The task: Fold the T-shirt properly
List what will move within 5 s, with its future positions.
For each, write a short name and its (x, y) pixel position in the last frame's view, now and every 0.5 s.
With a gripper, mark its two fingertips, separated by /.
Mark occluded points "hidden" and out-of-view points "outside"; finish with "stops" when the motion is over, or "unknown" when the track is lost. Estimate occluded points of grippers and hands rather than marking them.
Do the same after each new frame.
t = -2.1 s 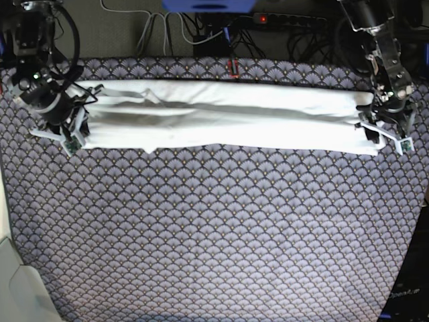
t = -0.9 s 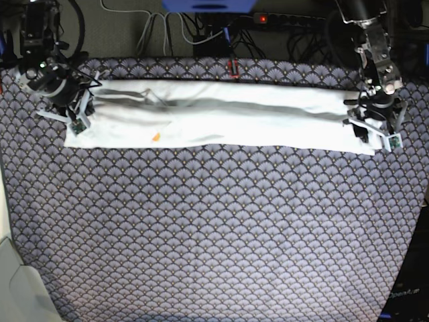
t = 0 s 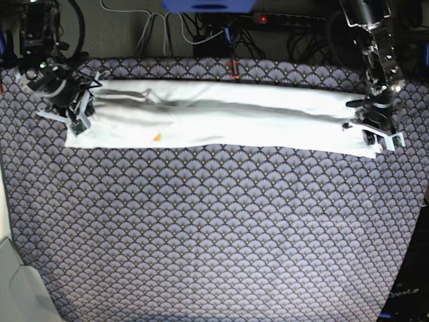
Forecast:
white T-shirt: (222, 115) (216, 115) (201, 116) (184, 116) (176, 116) stops
robot's left gripper: (367, 133)/(363, 135) (357, 122)/(354, 123) (339, 138)/(336, 139) (262, 151)/(259, 151) (212, 150)/(209, 149) (194, 151)/(191, 150) (193, 148)/(190, 147) (179, 163)/(158, 154) (243, 139)/(243, 139) (254, 135)/(236, 133) (254, 136)/(236, 133)
robot's right gripper: (92, 111)/(91, 112) (92, 111)/(91, 112) (92, 111)/(91, 112) (92, 111)/(91, 112) (91, 111)/(90, 112) (97, 113)/(96, 114) (97, 113)/(96, 114) (95, 113)/(94, 114) (95, 113)/(93, 114) (98, 109)/(80, 121) (89, 117)/(71, 128)

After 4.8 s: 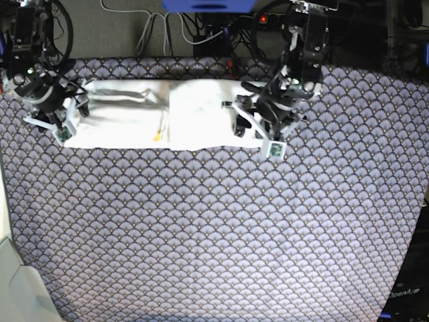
white T-shirt: (173, 115) (173, 115) (173, 115) (173, 115) (173, 115) (174, 116) (175, 116) (177, 116) (187, 117) (200, 117) (216, 119)
robot's left gripper: (254, 136)/(236, 132) (254, 136)/(236, 133) (254, 136)/(236, 133) (255, 136)/(236, 133) (255, 136)/(236, 133) (255, 139)/(236, 136) (261, 141)/(242, 137) (293, 132)/(274, 132) (295, 130)/(276, 130) (321, 123)/(304, 124) (324, 120)/(306, 121)
robot's right gripper: (87, 114)/(69, 125) (88, 119)/(70, 128) (88, 119)/(70, 128) (76, 120)/(55, 128) (86, 114)/(65, 122) (87, 118)/(67, 124) (87, 118)/(84, 119) (89, 123)/(87, 124) (102, 122)/(99, 124) (140, 117)/(138, 119) (192, 125)/(190, 127)

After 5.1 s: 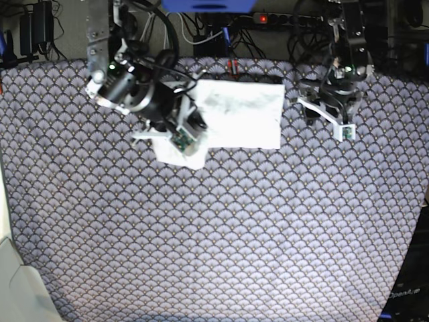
white T-shirt: (219, 119) (225, 117) (228, 117) (229, 116) stops
robot's left gripper: (324, 120)/(306, 121) (334, 112)/(315, 113) (363, 108)/(347, 113) (368, 109)/(352, 114) (368, 104)/(351, 109) (367, 101)/(351, 106) (385, 92)/(369, 98) (385, 83)/(369, 88) (386, 87)/(369, 92) (343, 99)/(343, 99) (322, 118)/(309, 120)
robot's right gripper: (202, 126)/(199, 128) (246, 114)/(244, 117) (259, 116)/(257, 119) (278, 103)/(265, 118) (272, 111)/(269, 116) (257, 115)/(257, 116) (275, 112)/(274, 113) (276, 131)/(275, 132) (268, 131)/(267, 132) (200, 135)/(199, 136) (168, 128)/(167, 129)

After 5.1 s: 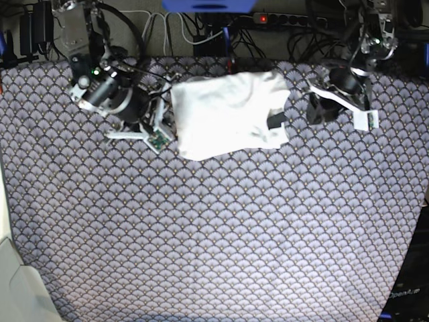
white T-shirt: (231, 115) (231, 115) (231, 115) (231, 115) (231, 115) (231, 115) (231, 115) (231, 115) (230, 115) (228, 116) (221, 126)
robot's left gripper: (321, 120)/(308, 121) (314, 128)/(302, 131) (299, 127)/(287, 129) (305, 125)/(274, 125) (287, 127)/(258, 125) (286, 120)/(257, 123) (270, 123)/(242, 127) (269, 125)/(241, 129) (264, 126)/(246, 129) (257, 124)/(253, 125) (244, 140)/(239, 140)
robot's right gripper: (171, 126)/(170, 127) (184, 128)/(183, 129) (183, 131)/(182, 132) (180, 130)/(179, 131) (180, 131)/(179, 132) (181, 131)/(180, 132) (181, 131)/(180, 132) (180, 131)/(180, 132) (180, 131)/(180, 132) (181, 131)/(180, 132) (176, 135)/(175, 136)

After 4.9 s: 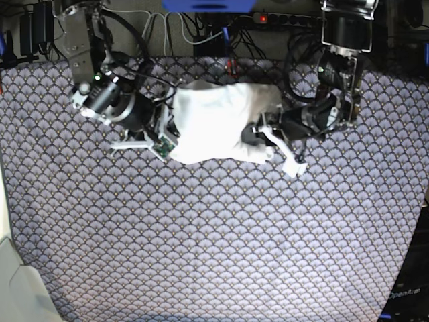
white T-shirt: (224, 122) (210, 142) (186, 135) (178, 152) (172, 154) (172, 153) (173, 158) stops
robot's left gripper: (248, 138)/(243, 138) (225, 167)/(218, 165) (198, 170)/(192, 166) (180, 184)/(177, 179) (166, 185)/(164, 180) (164, 185)/(163, 180) (161, 206)/(153, 180) (173, 228)/(160, 204) (257, 223)/(256, 223) (335, 173)/(335, 173) (344, 116)/(343, 115)
robot's right gripper: (177, 135)/(176, 136) (169, 135)/(168, 136) (134, 143)/(133, 144) (109, 139)/(108, 140) (109, 138)/(108, 139) (110, 138)/(109, 139) (110, 138)/(109, 139) (110, 138)/(110, 139) (110, 144)/(109, 145) (168, 155)/(167, 156) (190, 134)/(189, 134)

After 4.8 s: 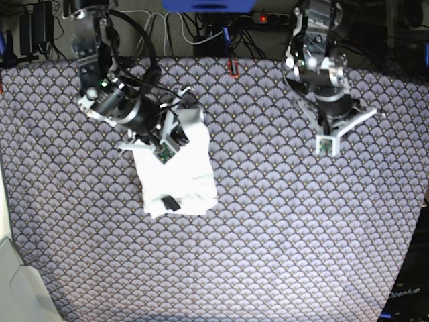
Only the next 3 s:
robot's left gripper: (344, 138)/(344, 138) (355, 108)/(355, 108) (330, 80)/(330, 80) (271, 23)/(271, 23) (264, 9)/(264, 9) outside (298, 12)/(298, 12)
robot's right gripper: (187, 141)/(186, 141) (191, 126)/(190, 127) (150, 108)/(149, 109) (106, 37)/(105, 38) (132, 8)/(132, 9) (134, 6)/(133, 6) (123, 11)/(122, 11)

